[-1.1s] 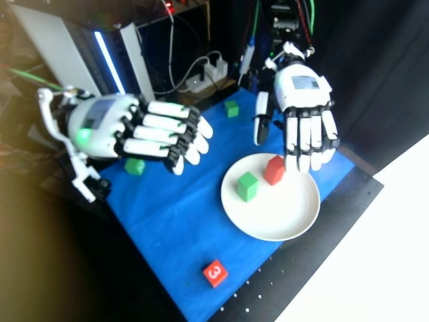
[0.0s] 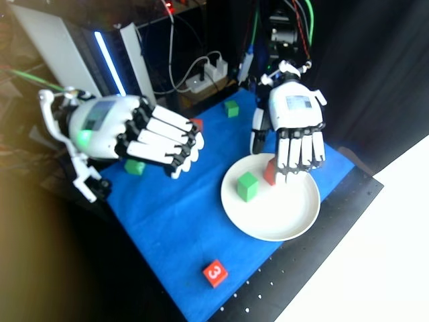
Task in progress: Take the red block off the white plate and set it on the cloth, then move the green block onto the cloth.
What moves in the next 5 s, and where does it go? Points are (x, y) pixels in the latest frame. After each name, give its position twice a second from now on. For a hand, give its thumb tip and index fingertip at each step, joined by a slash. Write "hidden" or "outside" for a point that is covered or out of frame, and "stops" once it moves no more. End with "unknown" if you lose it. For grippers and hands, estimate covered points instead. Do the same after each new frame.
red rectangular block: (274, 170) (273, 168) (272, 159) (268, 132) (255, 106) (245, 111) (236, 118) (228, 125) stops
left robot hand: (176, 131)/(200, 146) (176, 132)/(201, 146) (176, 133)/(200, 147) (175, 134)/(199, 149) (173, 135)/(198, 151) (173, 136)/(198, 151) (172, 136)/(197, 151) (174, 137)/(199, 152) (187, 140)/(215, 155) (207, 147)/(235, 162) (233, 165)/(259, 173)
right robot hand: (254, 154)/(280, 182) (267, 158)/(277, 175) (265, 150)/(274, 165) (259, 122)/(267, 133) (245, 95)/(251, 102) (237, 96)/(248, 106) (230, 100)/(246, 113) (224, 103)/(246, 119) (235, 102)/(265, 112) (244, 102)/(281, 108) (245, 101)/(280, 109)

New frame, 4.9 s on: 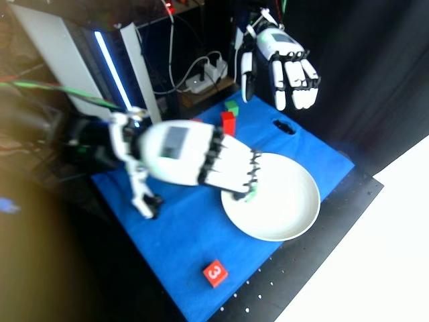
green rectangular block: (247, 187) hidden hidden hidden hidden hidden hidden (204, 140) (192, 142) (181, 149) hidden
left robot hand: (230, 161)/(255, 170) (241, 173)/(269, 179) (243, 177)/(272, 185) (245, 180)/(271, 187) (244, 175)/(268, 181) (241, 166)/(265, 169) (226, 153)/(249, 157) (204, 137)/(223, 142) (185, 135)/(203, 141) (174, 141)/(192, 147) (171, 147)/(189, 152)
right robot hand: (245, 101)/(281, 109) (245, 101)/(280, 110) (244, 100)/(279, 111) (245, 98)/(276, 110) (246, 98)/(275, 110) (246, 98)/(274, 110) (247, 97)/(275, 108) (249, 95)/(278, 104) stops

